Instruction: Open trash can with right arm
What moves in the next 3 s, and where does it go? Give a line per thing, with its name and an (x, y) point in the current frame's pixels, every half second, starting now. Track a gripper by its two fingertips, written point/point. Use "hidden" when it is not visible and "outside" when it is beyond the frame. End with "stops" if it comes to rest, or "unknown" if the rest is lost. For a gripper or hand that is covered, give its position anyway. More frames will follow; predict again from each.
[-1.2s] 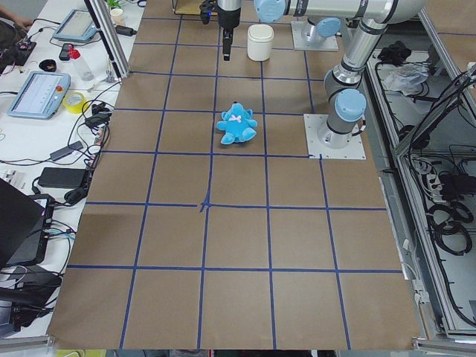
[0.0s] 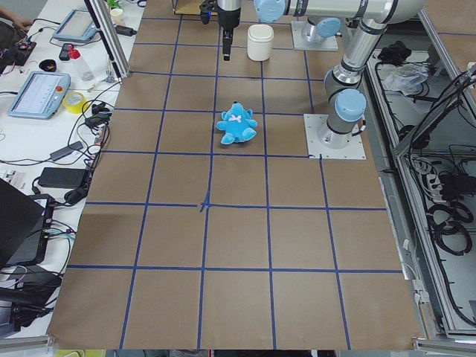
right gripper: outside (260, 15)/(261, 15) (259, 21)/(261, 21) (259, 28)/(260, 28) (259, 26)/(260, 26) (259, 21)/(261, 21) (259, 16)/(261, 16)

